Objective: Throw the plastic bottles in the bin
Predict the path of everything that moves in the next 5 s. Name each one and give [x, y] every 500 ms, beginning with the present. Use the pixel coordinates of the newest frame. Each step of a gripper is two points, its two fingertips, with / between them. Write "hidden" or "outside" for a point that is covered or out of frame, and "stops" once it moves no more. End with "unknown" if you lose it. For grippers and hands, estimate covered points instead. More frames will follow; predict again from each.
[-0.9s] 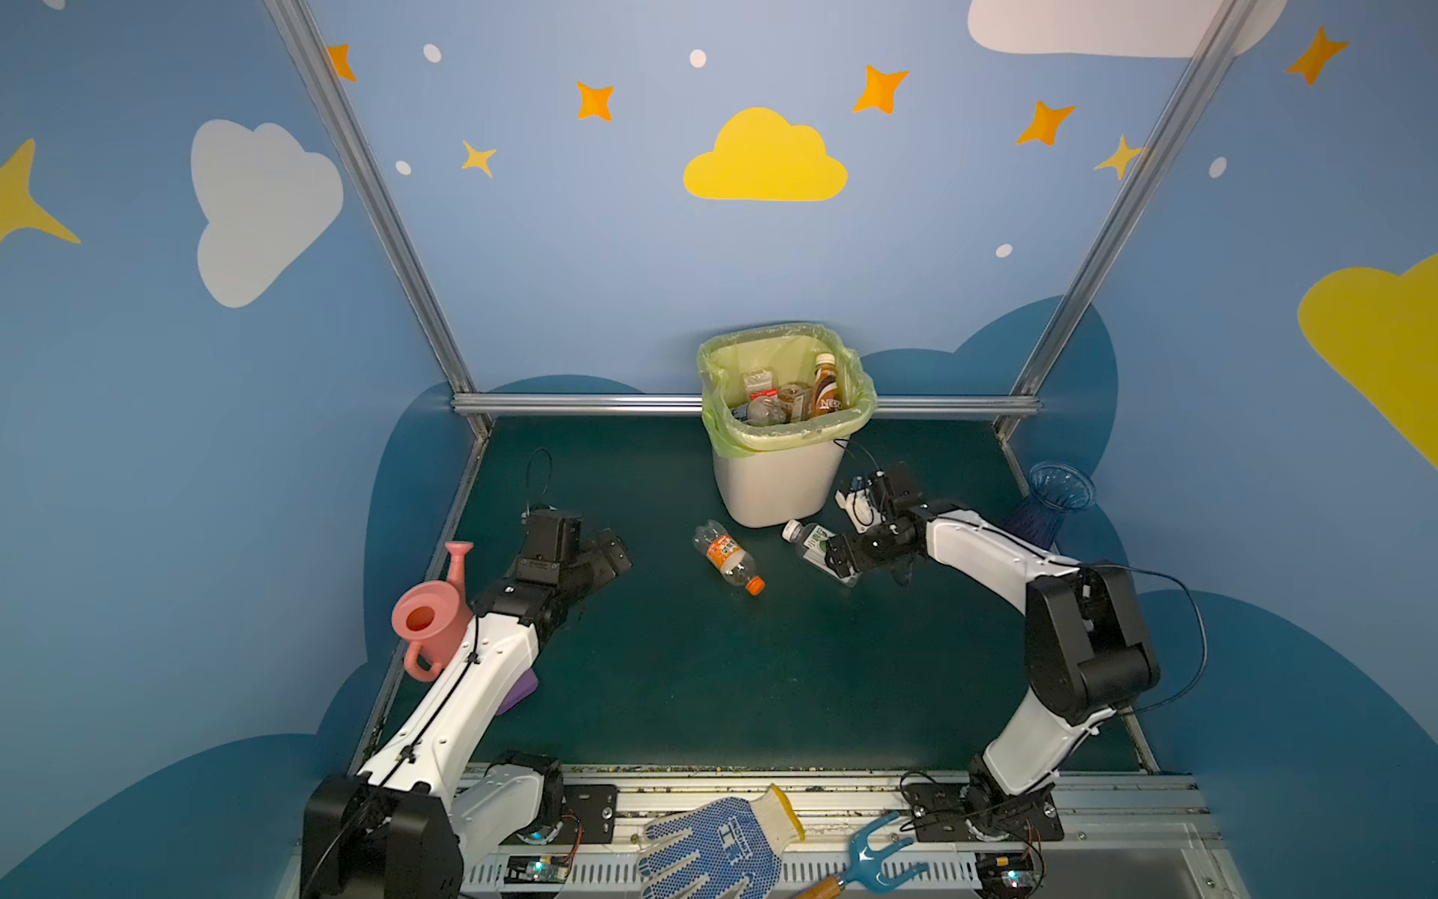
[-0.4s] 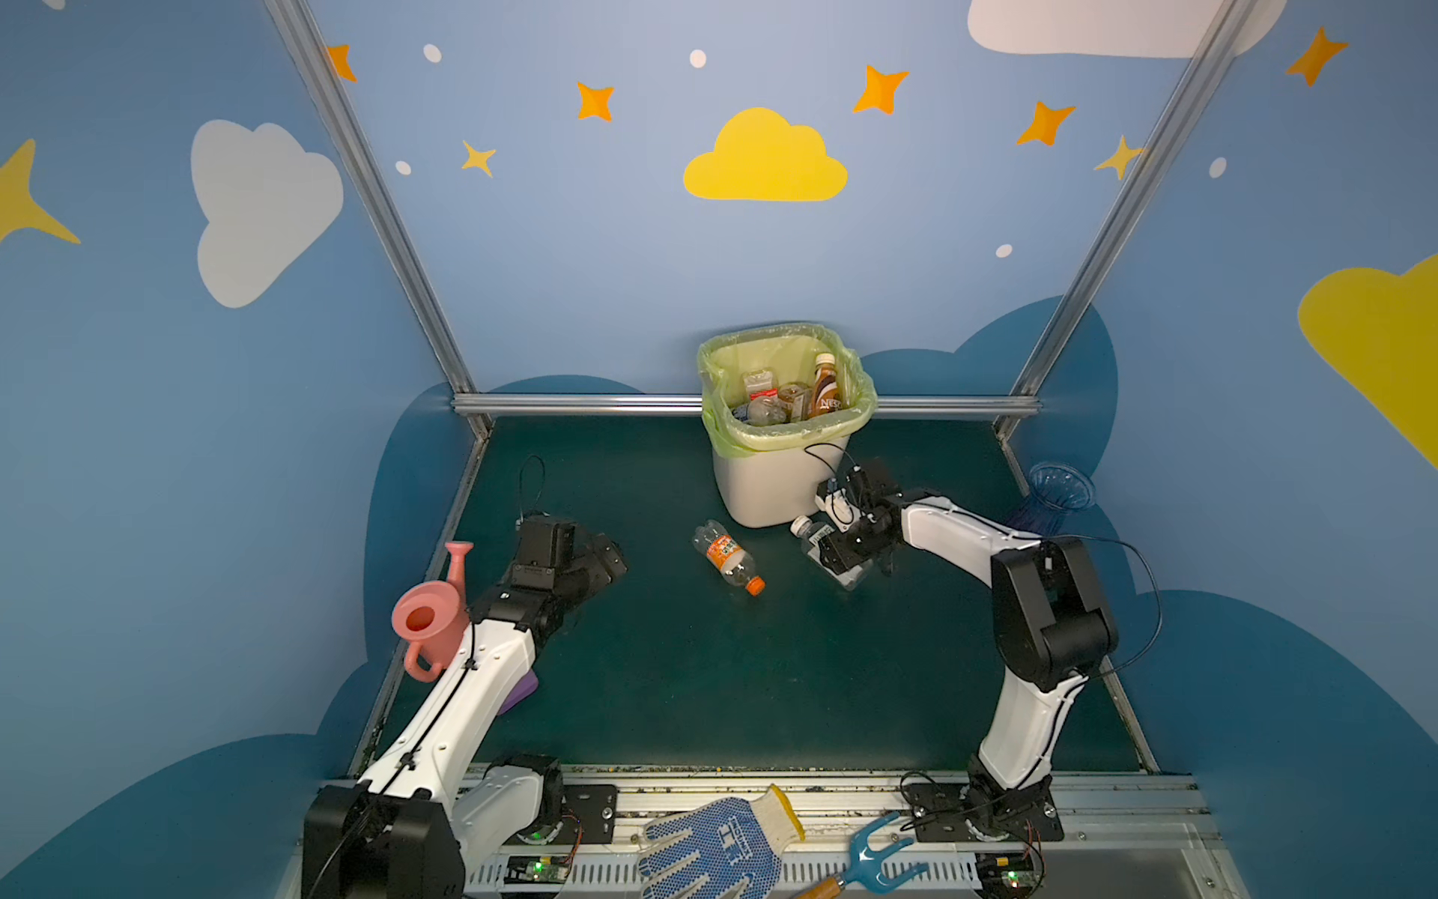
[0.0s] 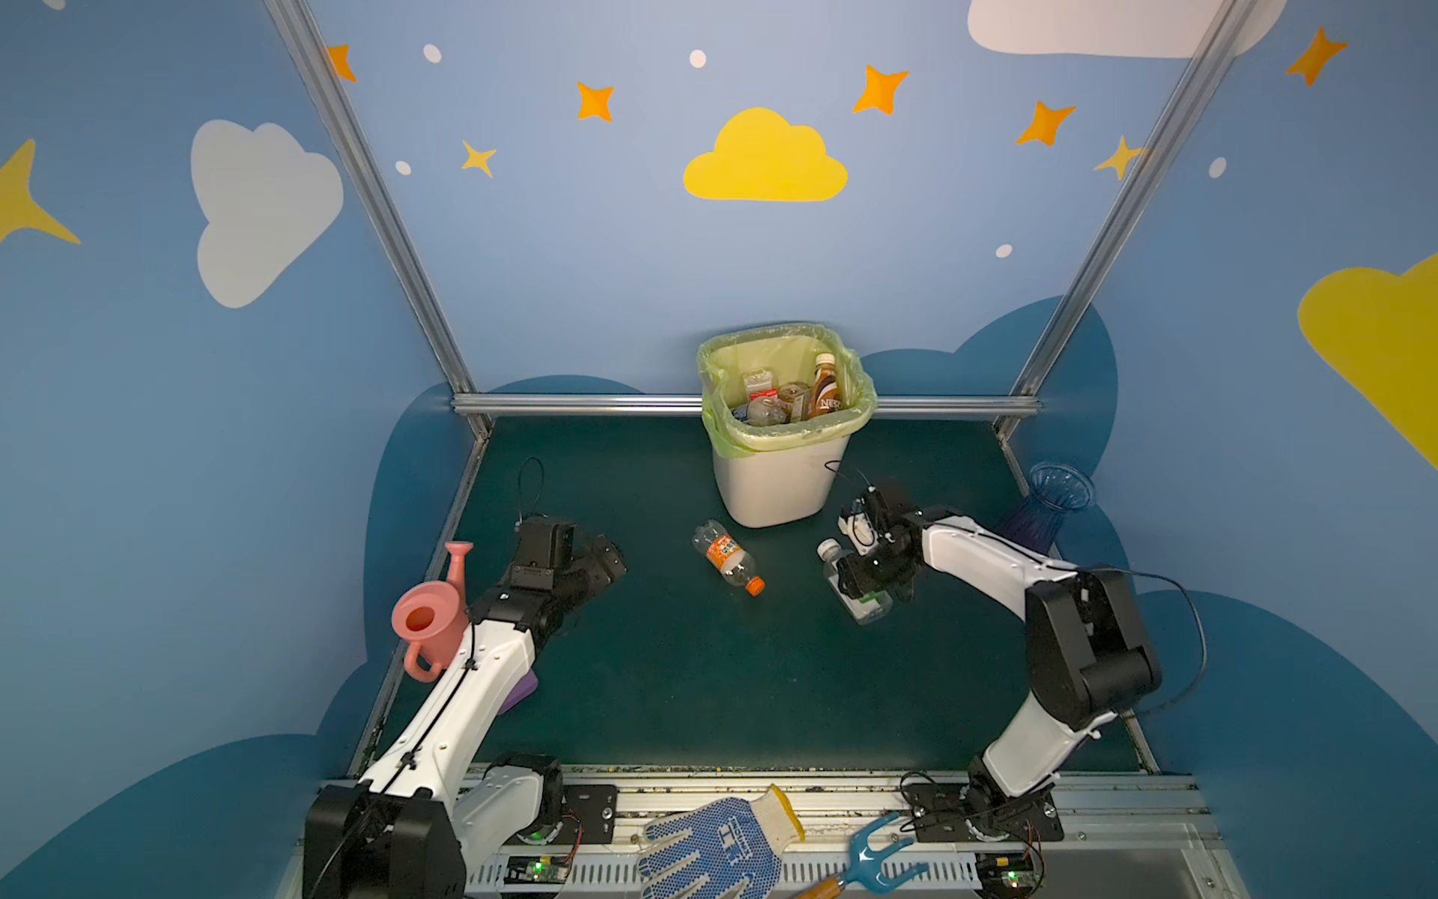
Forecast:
clear bottle with green label: [856, 584] [867, 608] [875, 623] [889, 563] [866, 450] [780, 378] [779, 387] stops
left gripper: [625, 573]/[602, 537] [626, 576]/[605, 541] [627, 579]/[607, 546] [627, 581]/[607, 547] [632, 578]/[614, 546] [643, 575]/[629, 546] [670, 567]/[657, 537] [703, 559]/[700, 526] [712, 560]/[725, 527] stops
right gripper: [845, 589]/[872, 573] [850, 607]/[882, 594] [855, 617]/[888, 608] [870, 564]/[889, 547] [853, 454]/[857, 427] [780, 366]/[782, 346] [857, 411]/[852, 376] [925, 491]/[925, 455] [941, 574]/[955, 542] [951, 587]/[967, 556] [955, 591]/[971, 560]

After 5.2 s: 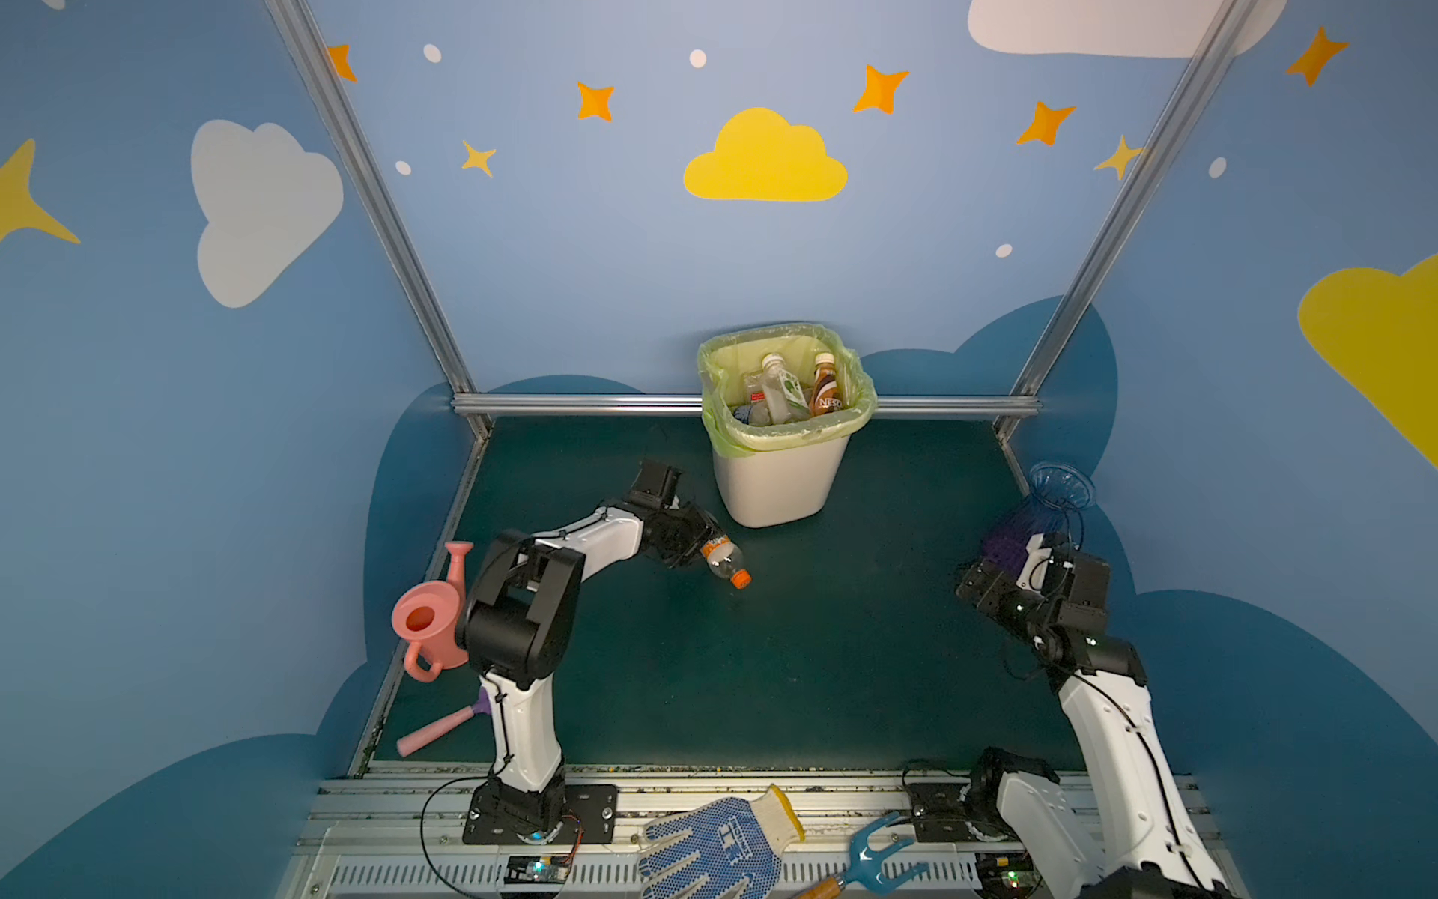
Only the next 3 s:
clear bottle with orange cap: [719, 551] [589, 317] [798, 369] stops
left gripper: [699, 557]/[719, 528] [589, 346]/[598, 290] [789, 360]/[786, 319] [718, 328]/[717, 261] [673, 445]/[671, 401] [562, 565]/[548, 544] [524, 599]/[508, 582]
right gripper: [957, 591]/[973, 560] [957, 584]/[975, 553] [962, 582]/[980, 551] [962, 586]/[979, 554] [946, 595]/[955, 566] [910, 596]/[910, 565] [906, 585]/[904, 555]

